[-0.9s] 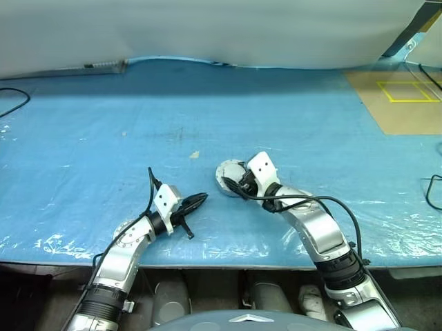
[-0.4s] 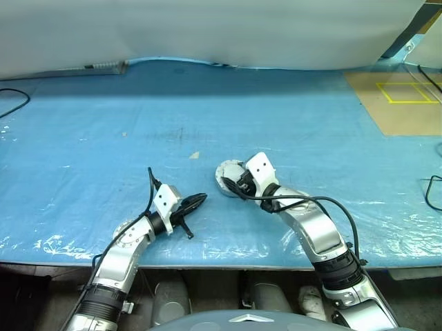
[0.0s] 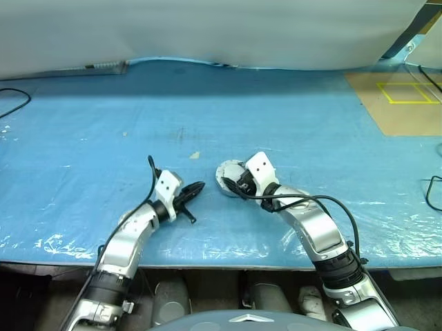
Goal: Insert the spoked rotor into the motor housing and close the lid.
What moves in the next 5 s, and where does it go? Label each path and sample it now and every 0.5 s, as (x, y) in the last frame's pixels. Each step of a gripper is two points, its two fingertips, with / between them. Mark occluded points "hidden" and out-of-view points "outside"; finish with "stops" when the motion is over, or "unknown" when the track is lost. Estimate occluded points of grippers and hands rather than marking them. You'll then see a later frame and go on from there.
round silver motor housing with lid: (232, 178) (232, 178) (232, 178) (232, 179) (236, 181) (237, 182) (237, 183) (235, 182) (232, 181) (228, 160) (223, 152)
left gripper: (204, 182)/(205, 184) (218, 166)/(215, 169) (222, 170)/(220, 172) (222, 173)/(220, 175) (226, 173)/(224, 176) (226, 173)/(224, 176) (225, 173)/(223, 176) (224, 172)/(222, 175) (222, 170)/(220, 173) (213, 149)/(207, 164) (215, 144)/(211, 164)
right gripper: (222, 177)/(239, 163) (222, 177)/(239, 163) (221, 178)/(238, 163) (220, 179)/(238, 164) (223, 180)/(244, 165) (240, 174)/(258, 170) (239, 178)/(244, 181) (241, 180)/(244, 184) (243, 181)/(246, 185) (240, 159)/(243, 168) (235, 151)/(237, 161)

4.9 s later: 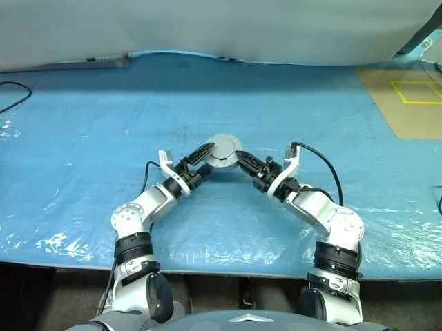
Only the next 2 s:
round silver motor housing with lid: (224, 152) (222, 152) (218, 143) (213, 135) (210, 128)
left gripper: (215, 143)/(211, 165) (217, 145)/(213, 159) (214, 136)/(211, 149) (211, 128)/(209, 139) (209, 121)/(208, 132)
right gripper: (235, 151)/(238, 161) (234, 150)/(236, 161) (234, 161)/(244, 163) (234, 172)/(251, 165) (233, 181)/(256, 166)

